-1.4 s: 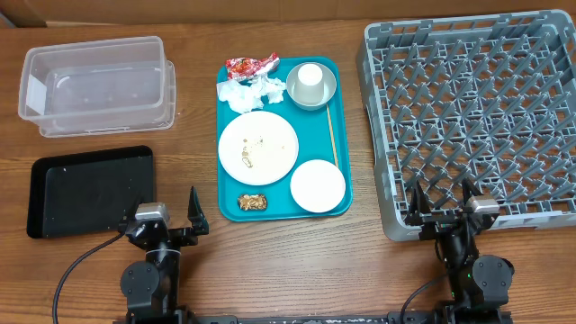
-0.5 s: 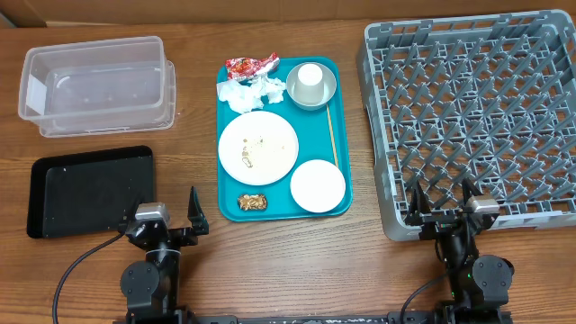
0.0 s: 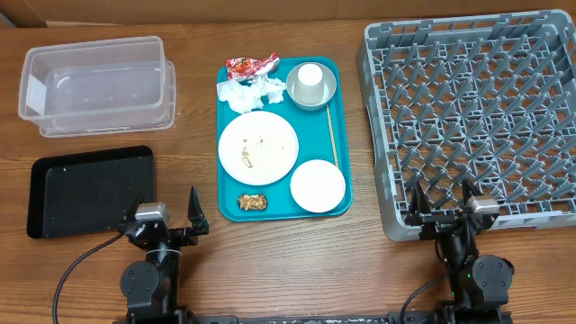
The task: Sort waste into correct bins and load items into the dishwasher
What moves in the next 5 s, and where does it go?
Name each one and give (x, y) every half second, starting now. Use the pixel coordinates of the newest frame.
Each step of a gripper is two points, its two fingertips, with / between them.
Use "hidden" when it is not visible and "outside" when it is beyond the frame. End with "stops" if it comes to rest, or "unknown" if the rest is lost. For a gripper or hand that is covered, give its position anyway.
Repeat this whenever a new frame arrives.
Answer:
robot's left gripper: (144, 193)/(192, 188) (144, 193)/(192, 188) (144, 193)/(192, 188) (144, 193)/(192, 188) (144, 193)/(192, 188) (151, 192)/(196, 188) (197, 196)/(214, 190) (201, 196)/(224, 196) (207, 198)/(234, 204) (196, 197)/(232, 201) (221, 207)/(250, 199)

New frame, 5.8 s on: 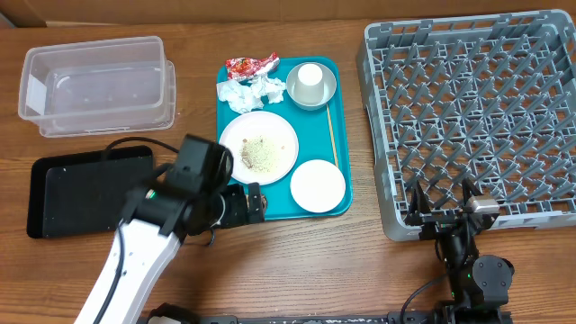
brown food piece: (253, 202) hidden hidden hidden hidden (243, 190) (158, 171) (127, 186) hidden hidden (124, 191)
robot's left gripper: (219, 216)/(264, 206) (222, 210)/(265, 203) (233, 207)/(274, 203) (235, 206)/(271, 202) (239, 205)/(266, 202) (228, 192)/(256, 189) (142, 177)/(171, 161) (79, 208)/(106, 172) (145, 181)/(175, 151) (207, 160)/(238, 158) (240, 164)/(269, 173)

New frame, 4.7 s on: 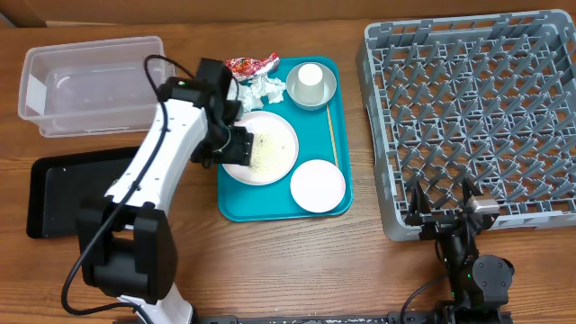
robot's left gripper: (219, 160)/(250, 162) (241, 171)/(269, 181) (244, 169)/(276, 184) (253, 169)/(281, 192) (255, 167)/(278, 187) (258, 168)/(278, 186) (259, 172)/(276, 187) (261, 173)/(276, 186) (261, 177)/(276, 190) (268, 179)/(271, 183) (270, 178)/(270, 178)

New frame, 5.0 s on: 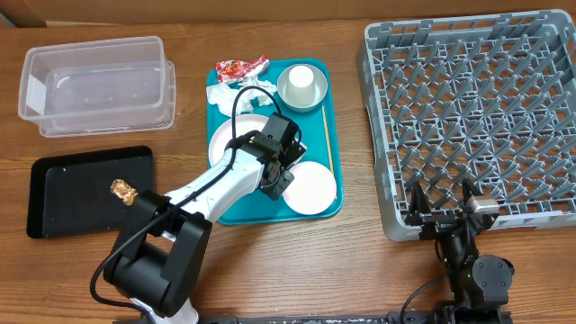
large white plate: (248, 150) (245, 149) (230, 144) (208, 135) (160, 136) (132, 154) (114, 161) (103, 166) (111, 162) (108, 159) (94, 156)
white rice with scraps: hidden hidden hidden (200, 140) (155, 142) (129, 162) (111, 171) (97, 179) (106, 181) (106, 188) (97, 196)
robot's left gripper: (270, 178)/(270, 178) (269, 171)/(269, 171) (257, 164)/(257, 164) (249, 145)/(249, 145) (199, 137)/(199, 137) (169, 140)/(169, 140) (148, 142)/(148, 142) (123, 137)/(123, 137) (135, 140)/(135, 140) (108, 143)/(108, 143) (85, 135)/(85, 135)

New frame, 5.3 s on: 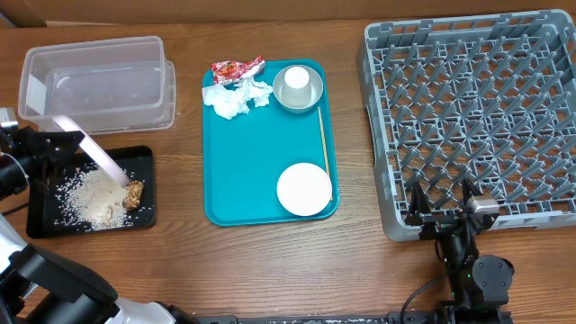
large white plate: (91, 152) (95, 152) (98, 148) (102, 145) (122, 142) (165, 137) (232, 147) (240, 150) (240, 154) (242, 156) (244, 157)
robot's left gripper: (83, 136)/(83, 136) (83, 134)/(83, 134) (96, 136)/(96, 136) (93, 135)/(93, 135) (92, 128)/(92, 128) (155, 128)/(155, 128) (259, 151)/(259, 151) (268, 145)/(268, 145) (272, 153)/(273, 153) (266, 156)/(283, 156) (260, 144)/(289, 144)

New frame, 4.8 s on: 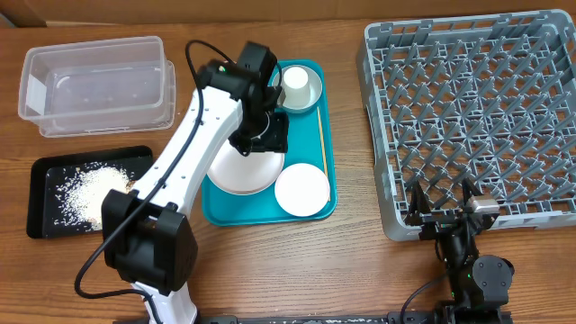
robot's left gripper: (266, 149)/(286, 149) (234, 143)/(275, 144) (233, 173)/(285, 179) (270, 194)/(316, 199) (254, 172)/(299, 171) (235, 153)/(278, 145) (231, 122)/(276, 118) (225, 109)/(268, 105) (227, 95)/(267, 92) (229, 100)/(261, 99) (240, 97)/(250, 96)

